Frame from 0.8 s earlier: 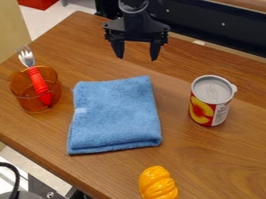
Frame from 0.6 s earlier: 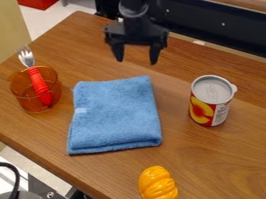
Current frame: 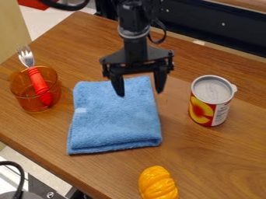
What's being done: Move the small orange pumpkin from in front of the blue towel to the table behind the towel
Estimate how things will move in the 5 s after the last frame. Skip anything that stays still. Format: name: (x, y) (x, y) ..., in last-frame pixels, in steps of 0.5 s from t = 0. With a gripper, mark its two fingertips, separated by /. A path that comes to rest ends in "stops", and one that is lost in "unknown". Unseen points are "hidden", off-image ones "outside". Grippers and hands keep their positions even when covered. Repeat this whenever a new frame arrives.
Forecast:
small orange pumpkin: (158, 186) (158, 186) (158, 186) (158, 186) (162, 185) (164, 183) (150, 142) (134, 91) (120, 59) (106, 62) (106, 63)
black robot gripper: (121, 96)/(159, 93) (135, 141)/(176, 131) (141, 173)/(181, 159) (142, 191)/(181, 176) (143, 192)/(179, 177) (144, 190)/(179, 175) (132, 149)/(162, 134) (118, 99)/(142, 83) (106, 67)/(124, 52) (95, 70)/(108, 55) (95, 71)/(108, 54)

